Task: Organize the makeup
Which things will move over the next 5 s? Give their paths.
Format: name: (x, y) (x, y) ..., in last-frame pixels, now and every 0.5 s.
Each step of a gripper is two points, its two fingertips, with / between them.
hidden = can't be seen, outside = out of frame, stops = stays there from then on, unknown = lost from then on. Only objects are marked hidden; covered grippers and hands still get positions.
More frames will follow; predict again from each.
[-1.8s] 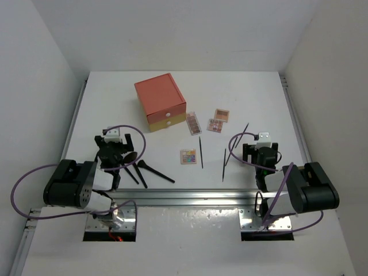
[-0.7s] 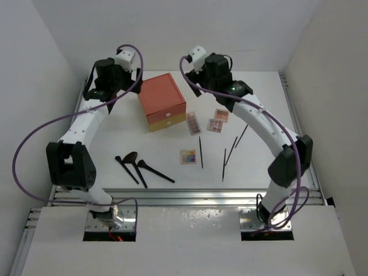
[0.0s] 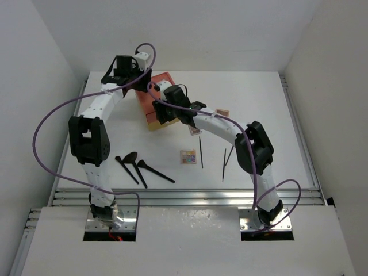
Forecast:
red drawer with white knob: (161, 99) (161, 99) (161, 99) (161, 100) (166, 112) (171, 122) stops
small black makeup brush: (127, 170) (127, 170) (127, 170) (127, 170) (127, 170) (127, 170) (127, 170) (127, 170) (127, 170) (126, 171) (121, 155)
robot's left gripper: (144, 83)/(152, 86) (145, 87)/(152, 90) (146, 87)/(152, 90) (146, 87)/(153, 90) (146, 87)/(153, 90) (145, 86)/(152, 89) (106, 85)/(115, 85) (128, 152)/(134, 151) (124, 163)/(129, 162) (123, 170)/(128, 168) (120, 170)/(122, 169)
robot's right gripper: (158, 117)/(168, 111) (163, 119)/(172, 114) (163, 116)/(170, 113) (166, 114)/(169, 113) (172, 125)/(175, 123) (172, 145)/(185, 134) (188, 151)/(202, 137) (203, 158)/(220, 147) (207, 165)/(224, 154) (209, 166)/(225, 155) (207, 162)/(223, 151)

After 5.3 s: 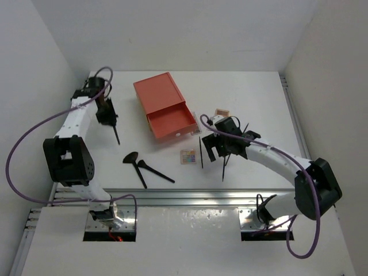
small black makeup brush: (114, 128) (163, 99) (168, 114) (168, 119) (171, 122) (174, 125) stops
thin gray makeup brush: (242, 135) (242, 135) (242, 135) (242, 134) (243, 126) (238, 117) (189, 114) (169, 120) (163, 124) (167, 124) (172, 126)
robot's left gripper: (115, 125)/(116, 125) (174, 99)/(175, 100) (171, 110)/(172, 111) (168, 115)/(171, 119) (167, 105)/(171, 110) (154, 95)/(160, 99) (131, 101)/(138, 103) (128, 116)/(135, 118) (131, 149)/(139, 150) (135, 168)/(143, 167) (135, 179)/(142, 178)
robot's right gripper: (210, 156)/(227, 148) (229, 135)/(244, 136) (238, 128)/(250, 131) (241, 127)/(245, 129) (244, 128)/(245, 128) (249, 107)/(249, 107) (185, 102)/(185, 102) (172, 111)/(178, 115) (164, 109)/(175, 111) (181, 112)/(194, 111) (189, 117)/(203, 115)

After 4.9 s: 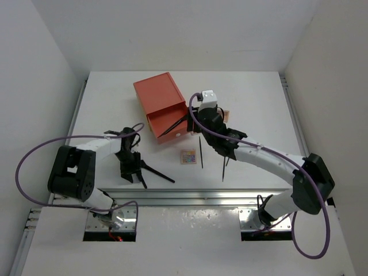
black fan brush: (136, 170) (139, 169) (139, 168) (134, 171) (127, 166) (131, 106) (165, 106) (175, 121) (177, 124) stops
thin black makeup brush: (231, 151) (231, 151) (231, 151) (231, 151) (231, 151) (231, 151) (231, 151) (231, 151) (233, 150) (230, 141) (188, 112)
robot's left gripper: (134, 182)/(141, 180) (135, 175)/(143, 173) (138, 173)/(147, 170) (135, 177)/(140, 175) (128, 176)/(130, 175) (115, 117)/(117, 116) (176, 100)/(177, 101) (172, 124)/(174, 126) (169, 112)/(176, 119) (154, 96)/(163, 101) (134, 93)/(145, 96)
robot's right gripper: (188, 118)/(202, 115) (191, 117)/(205, 114) (191, 118)/(206, 114) (193, 118)/(208, 114) (199, 115)/(213, 112) (228, 121)/(242, 122) (231, 138)/(243, 140) (231, 144)/(241, 146) (235, 142)/(235, 142) (243, 127)/(243, 127) (190, 99)/(191, 99)

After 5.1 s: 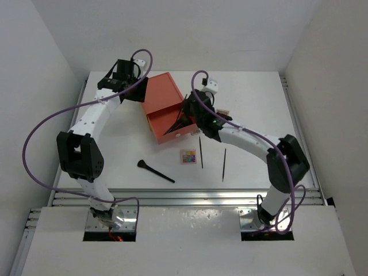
thin black makeup brush: (182, 108) (170, 118) (169, 122) stops
thin black makeup brush: (224, 165) (224, 165) (224, 165) (224, 165) (224, 165) (225, 163) (219, 142) (189, 106) (171, 121) stops
robot's right gripper: (185, 101)/(185, 101) (178, 106)/(179, 106) (168, 107)/(180, 112) (205, 124)/(223, 121) (218, 159)/(231, 158) (224, 163)/(226, 163) (227, 137)/(227, 137) (184, 105)/(184, 105) (169, 107)/(177, 112) (188, 118)/(196, 116) (203, 152)/(209, 150)

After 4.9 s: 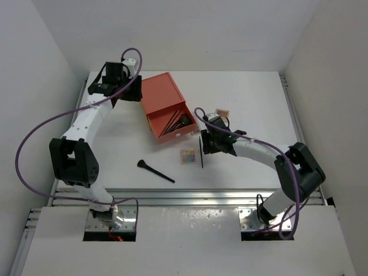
large black powder brush: (155, 171) (155, 171) (155, 171) (155, 171) (155, 171) (155, 171) (155, 171) (155, 171) (157, 170) (170, 148) (173, 118)
thin black makeup brush: (201, 152) (203, 153) (213, 154) (198, 116) (171, 112) (167, 121) (167, 123) (168, 123) (168, 123) hidden (168, 123)
robot's left gripper: (131, 94)/(142, 96) (131, 97)/(142, 98) (131, 97)/(142, 98) (131, 98)/(142, 100) (130, 100)/(141, 101) (134, 102)/(142, 105) (144, 147)/(141, 156) (156, 169)/(150, 176) (158, 171)/(158, 172) (167, 155)/(167, 156) (175, 116)/(175, 117)
robot's right gripper: (204, 150)/(210, 148) (200, 152)/(205, 151) (212, 150)/(212, 150) (210, 119)/(211, 119) (175, 107)/(175, 107) (164, 108)/(176, 113) (179, 97)/(192, 98) (196, 116)/(210, 114) (202, 118)/(217, 116) (208, 120)/(223, 118) (213, 120)/(228, 119)

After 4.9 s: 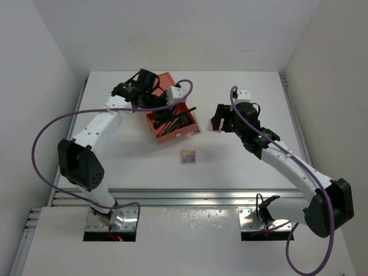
red drawer with white knob: (171, 122) (171, 122) (171, 122) (171, 122) (169, 121) (164, 109) (160, 98) (160, 98) stops
small black makeup brush: (175, 126) (175, 126) (175, 126) (175, 126) (173, 125) (168, 114) hidden hidden hidden hidden hidden
black fan brush: (177, 124) (177, 124) (177, 124) (177, 124) (175, 123) (169, 112) hidden hidden hidden hidden hidden
large black powder brush: (174, 117) (172, 120) (169, 123) (169, 124) (168, 124) (162, 115) hidden hidden hidden hidden hidden
thin gray makeup brush: (172, 126) (172, 126) (172, 126) (172, 126) (170, 126) (165, 115) hidden hidden hidden hidden hidden
thin black makeup brush: (168, 124) (168, 124) (168, 124) (168, 124) (167, 123) (162, 114) hidden hidden hidden hidden hidden
thin black makeup brush: (171, 123) (171, 123) (171, 123) (171, 123) (170, 123) (165, 114) hidden hidden hidden hidden hidden
thin black makeup brush: (168, 123) (167, 123) (166, 122) (165, 121) (164, 121) (161, 113) hidden hidden hidden hidden hidden
robot's left gripper: (174, 119)/(175, 120) (175, 117)/(176, 118) (168, 121)/(169, 122) (166, 108)/(172, 112) (150, 90)/(157, 93) (150, 92)/(157, 96) (151, 92)/(157, 95) stops
robot's right gripper: (212, 119)/(228, 119) (214, 124)/(229, 123) (215, 124)/(231, 124) (206, 127)/(212, 125) (184, 142)/(184, 142) (174, 127)/(174, 127) (168, 112)/(168, 112) (165, 121)/(175, 119) (165, 120)/(173, 118) (164, 118)/(171, 117) (165, 116)/(169, 114)

